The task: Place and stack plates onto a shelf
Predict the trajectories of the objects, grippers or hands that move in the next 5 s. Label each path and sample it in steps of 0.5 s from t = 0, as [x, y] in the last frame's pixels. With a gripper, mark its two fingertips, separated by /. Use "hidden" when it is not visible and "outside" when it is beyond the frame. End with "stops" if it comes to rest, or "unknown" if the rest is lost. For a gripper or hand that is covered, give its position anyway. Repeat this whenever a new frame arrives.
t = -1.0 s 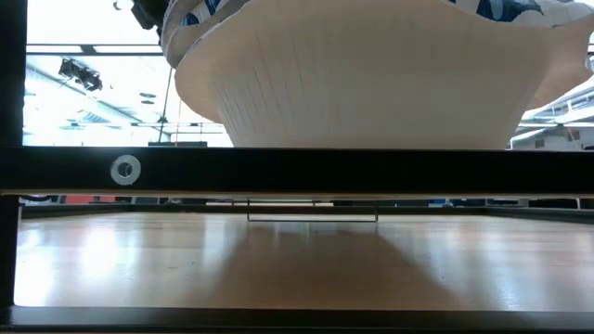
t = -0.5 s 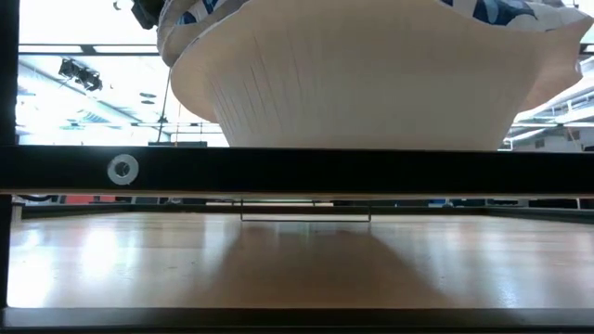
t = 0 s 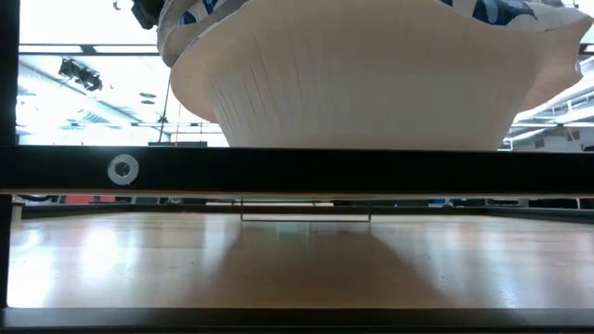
robot's left gripper: [220, 78]/[218, 65] [220, 78]/[218, 65] [220, 78]/[218, 65] [224, 74]/[222, 61] [230, 12]/outside outside outside [151, 3]/outside [135, 9]/outside [141, 30]/[130, 20] [158, 75]/[151, 69]
robot's right gripper: [322, 123]/[322, 123] [320, 118]/[321, 121] [319, 116]/[322, 123] [319, 114]/[322, 122] [348, 53]/[348, 54] outside [457, 12]/[456, 14] [473, 39]/[472, 41] [489, 20]/[488, 21] outside [476, 33]/[474, 35]

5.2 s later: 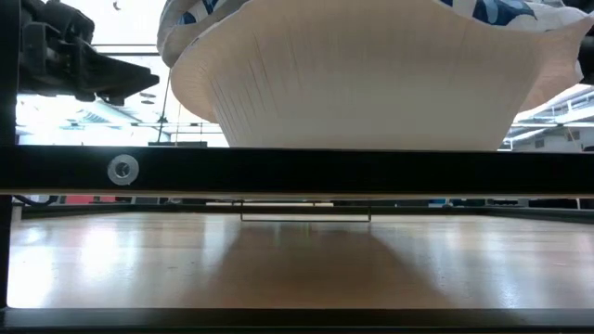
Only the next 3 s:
robot's right gripper: [473, 41]/[471, 43] [471, 60]/[469, 61] [457, 89]/[456, 90] stops

